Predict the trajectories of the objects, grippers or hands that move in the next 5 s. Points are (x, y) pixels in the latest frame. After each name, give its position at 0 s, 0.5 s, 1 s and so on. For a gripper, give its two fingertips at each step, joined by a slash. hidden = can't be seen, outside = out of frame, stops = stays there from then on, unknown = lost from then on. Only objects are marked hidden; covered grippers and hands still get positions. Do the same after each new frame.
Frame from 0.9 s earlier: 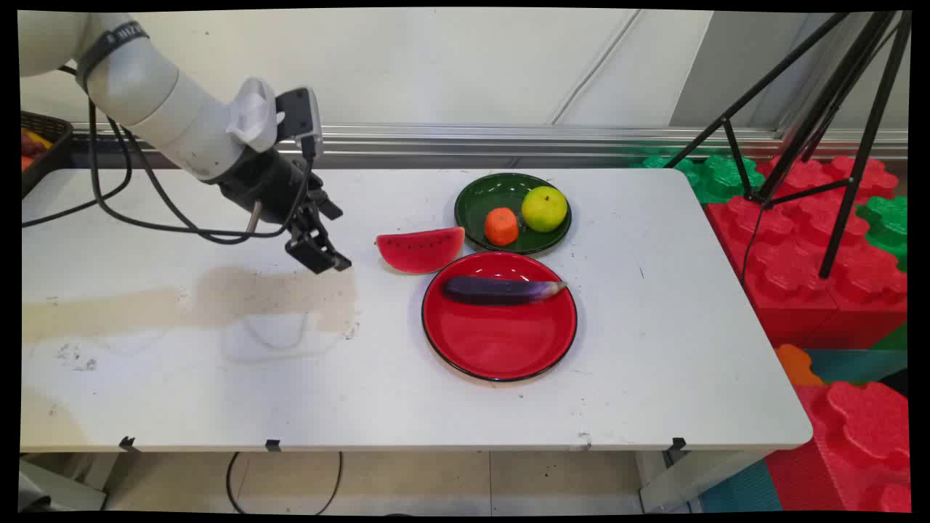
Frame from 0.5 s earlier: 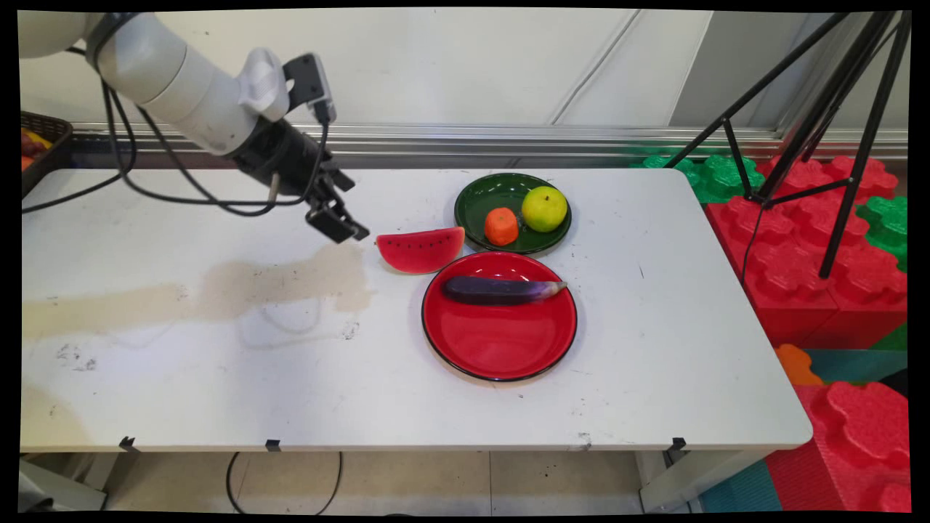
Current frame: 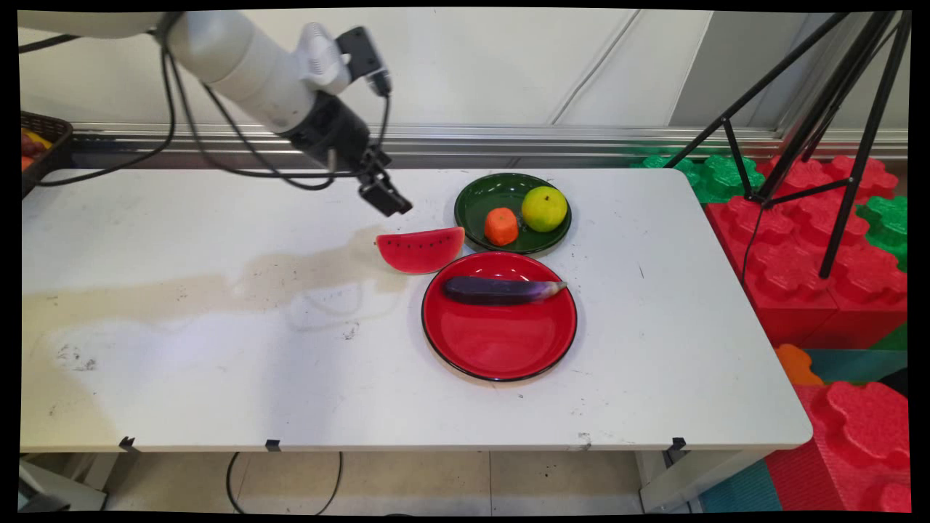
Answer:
small orange fruit: (501, 227) (501, 227) (501, 227) (501, 227) (501, 227) (497, 214) (493, 202) (500, 209) (508, 220) (516, 251) (513, 298)
robot gripper: (398, 212)/(400, 195) (440, 207)/(438, 191) (471, 213)/(466, 192) (498, 223)/(489, 198) (509, 237)/(496, 209) (506, 224)/(493, 199) (503, 211)/(490, 189) (506, 220)/(498, 196) (510, 233)/(507, 207) (514, 267)/(515, 237) (512, 315)/(512, 282)

